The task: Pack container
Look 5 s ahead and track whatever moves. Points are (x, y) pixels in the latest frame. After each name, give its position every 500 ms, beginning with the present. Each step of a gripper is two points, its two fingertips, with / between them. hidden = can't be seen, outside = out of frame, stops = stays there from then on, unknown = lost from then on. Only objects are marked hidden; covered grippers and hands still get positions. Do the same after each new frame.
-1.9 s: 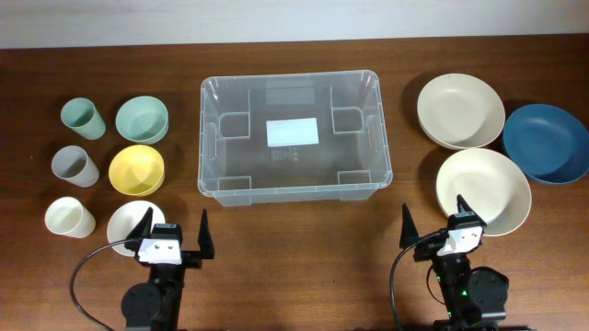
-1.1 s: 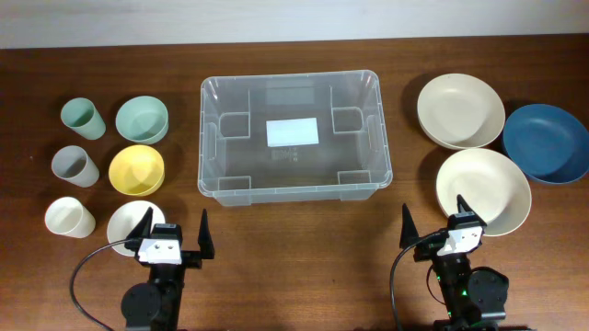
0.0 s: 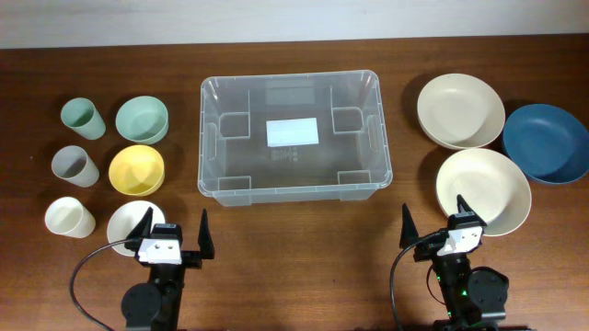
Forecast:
robot's right gripper: (405, 205)/(454, 198) (405, 205)/(454, 198) (418, 198)/(470, 192) (427, 183)/(484, 175) (511, 195)/(540, 241) (517, 201)/(536, 247) (490, 213)/(510, 253) (490, 214)/(506, 247) (491, 231)/(496, 241) (492, 230)/(493, 230) (489, 242)/(489, 242)

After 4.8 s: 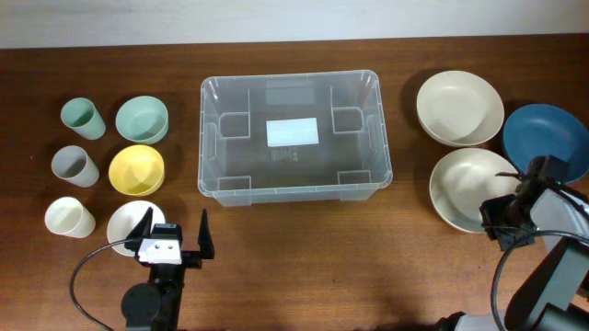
large cream bowl: (476, 190) (474, 201) (472, 210) (472, 210) (471, 206) (464, 191) (463, 188) (474, 175) (462, 119) (349, 98) (280, 108)
robot's right gripper: (489, 234)/(490, 235) (499, 246)/(499, 246) (525, 206)/(543, 245) (480, 226)/(499, 261) (478, 236)/(486, 252) (478, 230)/(478, 230) (476, 229)/(476, 229) (482, 215)/(482, 215) (520, 148)/(520, 148) (365, 109)/(365, 109) (313, 121)/(313, 121)

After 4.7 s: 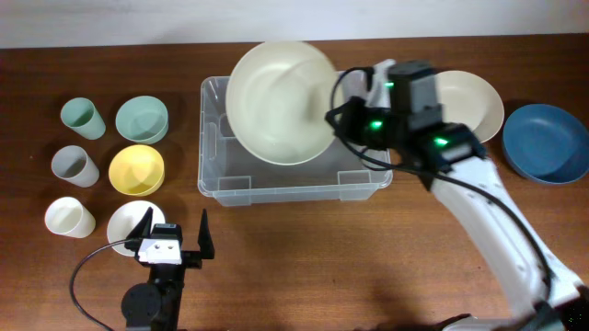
large cream bowl: (284, 102) (277, 112) (271, 122) (268, 131) (267, 138) (265, 143) stops
robot's right gripper: (327, 117)/(327, 117) (306, 126)/(306, 126) (306, 135)/(306, 135) (307, 144)/(307, 144) (305, 151)/(305, 151) (302, 153)/(302, 153) (290, 149)/(310, 158) (286, 141)/(309, 149) (304, 140)/(316, 144) (307, 141)/(314, 143) (308, 146)/(309, 147)

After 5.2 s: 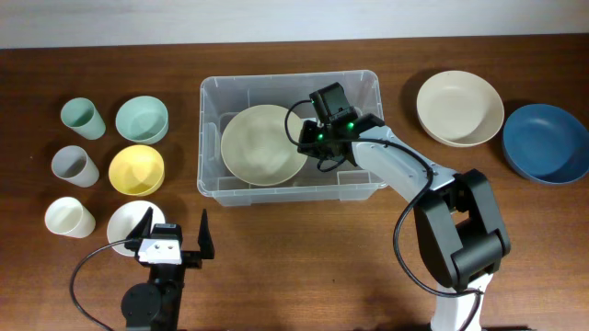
robot's right gripper: (306, 145)/(306, 145) (302, 146)/(305, 147) (293, 139)/(319, 144) (409, 60)/(456, 81) (562, 112)/(585, 156) (550, 150)/(566, 192) (537, 160)/(552, 200) (547, 179)/(557, 208) (555, 186)/(560, 203) (554, 192)/(557, 201) (556, 194)/(556, 194)

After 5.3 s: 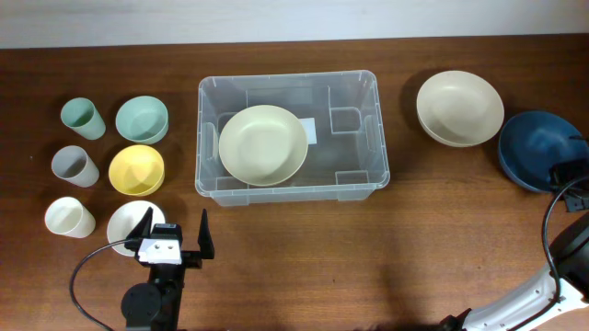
large blue bowl: (543, 152) (560, 161) (565, 148) (476, 65) (372, 84) (266, 119) (266, 126) (263, 140) stops
robot's right gripper: (553, 192)/(553, 192) (564, 200)/(564, 200) (563, 185)/(563, 186) (514, 96)/(514, 96) (332, 107)/(332, 107) (303, 133)/(303, 133) (303, 137)/(305, 137) (297, 141)/(302, 143) (297, 141)/(302, 143) (297, 141)/(302, 143) (285, 138)/(312, 148)

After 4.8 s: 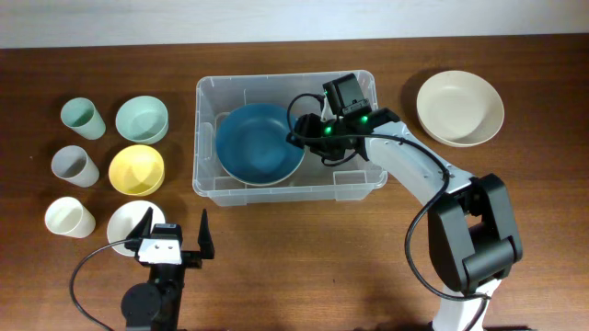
large beige bowl: (460, 109) (460, 109) (460, 109) (460, 109) (460, 109) (460, 109) (458, 107) (455, 106) (460, 96) (463, 82) (419, 54)
robot's right gripper: (288, 139)/(310, 148) (294, 128)/(322, 137) (433, 35)/(473, 62) (487, 104)/(517, 137) (473, 117)/(501, 147) (469, 121)/(495, 147) (470, 126)/(489, 146) (479, 133)/(480, 135) (478, 127)/(478, 127) (486, 112)/(486, 112) (475, 74)/(475, 74)

